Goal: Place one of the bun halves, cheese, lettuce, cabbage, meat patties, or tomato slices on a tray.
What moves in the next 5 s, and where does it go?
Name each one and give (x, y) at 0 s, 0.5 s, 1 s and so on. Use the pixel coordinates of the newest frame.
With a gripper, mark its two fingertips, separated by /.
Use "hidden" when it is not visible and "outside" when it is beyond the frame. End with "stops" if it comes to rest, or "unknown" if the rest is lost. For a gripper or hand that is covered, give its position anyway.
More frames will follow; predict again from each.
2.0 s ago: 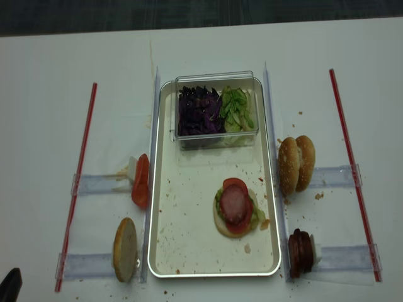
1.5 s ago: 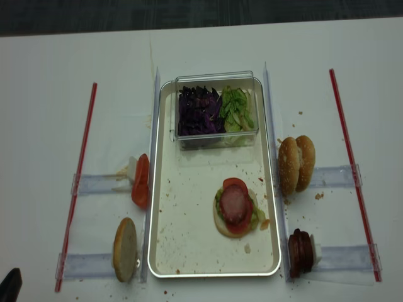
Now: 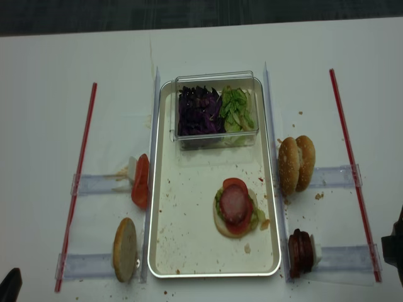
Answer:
robot's right gripper: outside outside outside (393, 152)/outside (384, 124)/outside (309, 135)/(344, 128) (276, 146)/(311, 140) (270, 157)/(302, 155) (271, 161)/(301, 159) (271, 167)/(300, 164) (279, 166)/(297, 164)

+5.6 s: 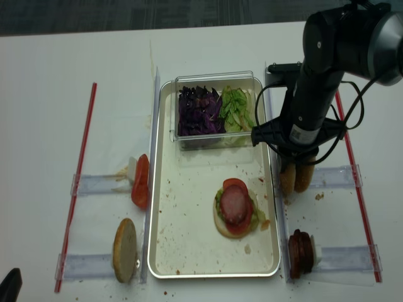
sesame top bun: (288, 167) (288, 167) (289, 164) (290, 155) (276, 160) (231, 161) (225, 169) (226, 178) (228, 185) (229, 192) (231, 198)
robot's right gripper: (282, 166)/(296, 164) (283, 165)/(296, 164) (283, 163)/(296, 162) (285, 153)/(298, 151) (274, 159)/(286, 157) (215, 161)/(226, 161) (204, 160)/(214, 159) (211, 183)/(221, 182) (211, 192)/(220, 191) (218, 195)/(228, 193) (223, 198)/(239, 195)

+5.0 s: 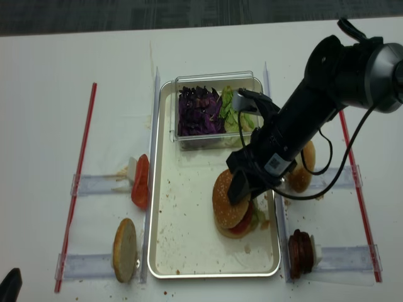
robot's right gripper: (222, 197)/(238, 195) (232, 204)/(255, 199) (234, 208)/(263, 200) (230, 178)/(260, 167) (245, 159)/(278, 144) (303, 149)/(340, 128) (318, 142)/(357, 124) (386, 125)/outside (391, 138)/outside (402, 221)/outside outside

